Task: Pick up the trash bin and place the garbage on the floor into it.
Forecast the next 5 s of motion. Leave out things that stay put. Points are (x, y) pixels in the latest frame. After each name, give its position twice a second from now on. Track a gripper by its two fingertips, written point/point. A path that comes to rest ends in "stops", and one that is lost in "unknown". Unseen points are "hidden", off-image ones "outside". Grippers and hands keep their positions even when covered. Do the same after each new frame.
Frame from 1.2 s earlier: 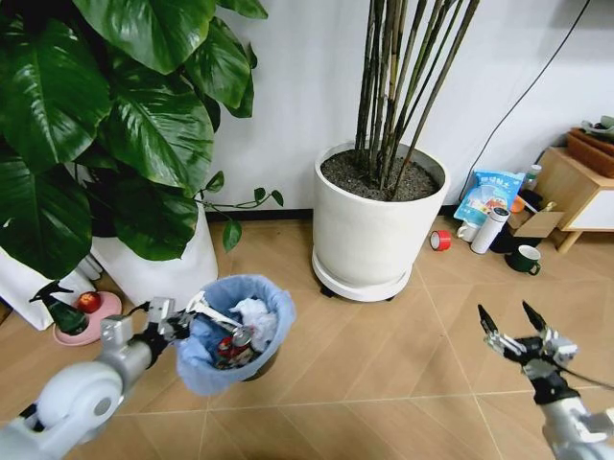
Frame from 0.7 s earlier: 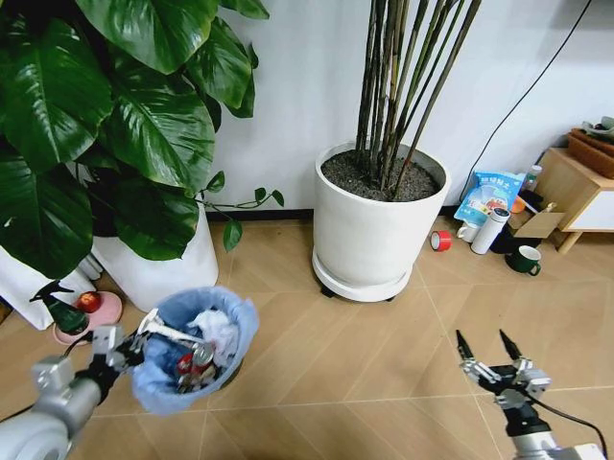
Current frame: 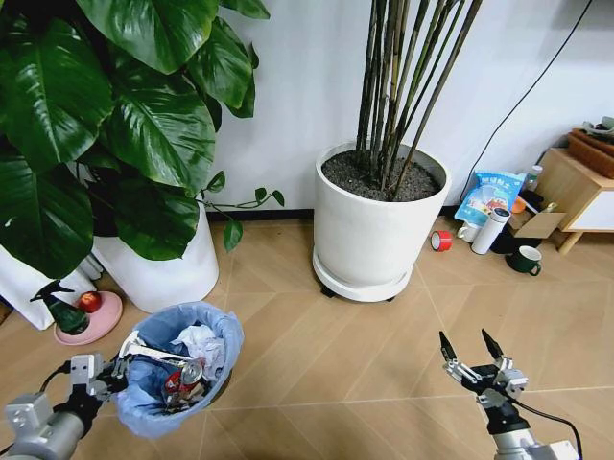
trash bin with blue liner: (180, 368) (187, 362) (188, 361) (188, 361) (189, 359) (191, 353) (194, 347) (196, 347) (197, 345) (197, 338) (198, 336)
robot's left gripper: (134, 349)/(134, 349) (142, 343)/(142, 343) (143, 343)/(143, 343) (143, 343)/(143, 343) (142, 340)/(142, 340) (147, 334)/(147, 334) (152, 328)/(153, 328) (153, 329)/(153, 329) (155, 329)/(155, 329) (155, 322)/(155, 322) (156, 319)/(156, 319)
robot's right gripper: (479, 331)/(444, 335) (483, 332)/(447, 336) (487, 332)/(451, 336) (491, 333)/(454, 337) (490, 334)/(453, 338) (491, 333)/(454, 337) (493, 331)/(457, 335) (493, 334)/(457, 339) (487, 339)/(451, 346) (485, 335)/(449, 342) (484, 331)/(448, 338)

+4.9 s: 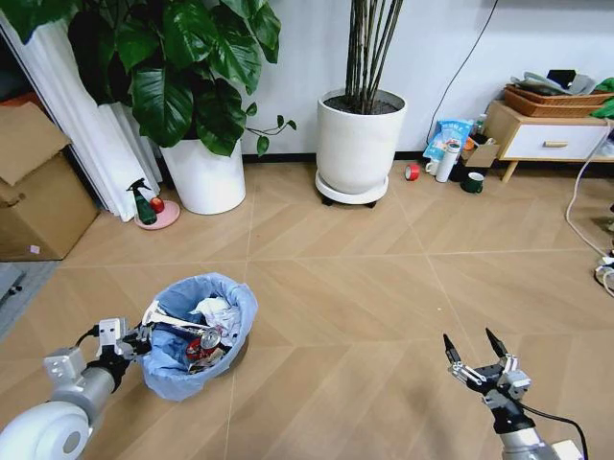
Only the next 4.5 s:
trash bin with blue liner: (198, 335) (198, 336) (198, 337) (197, 338) (197, 338) (197, 338) (197, 339) (194, 335) (177, 332) (160, 334)
robot's left gripper: (155, 318)/(155, 318) (157, 320)/(157, 320) (155, 319)/(155, 319) (155, 321)/(155, 321) (153, 321)/(154, 321) (154, 322)/(154, 322) (153, 322)/(154, 322) (153, 324)/(153, 324) (142, 315)/(142, 315) (118, 323)/(121, 321)
robot's right gripper: (483, 331)/(448, 338) (484, 331)/(449, 337) (484, 331)/(449, 337) (486, 331)/(450, 339) (487, 331)/(450, 338) (487, 331)/(451, 339) (487, 331)/(451, 339) (488, 332)/(451, 340) (495, 337)/(458, 345) (494, 335)/(457, 343)

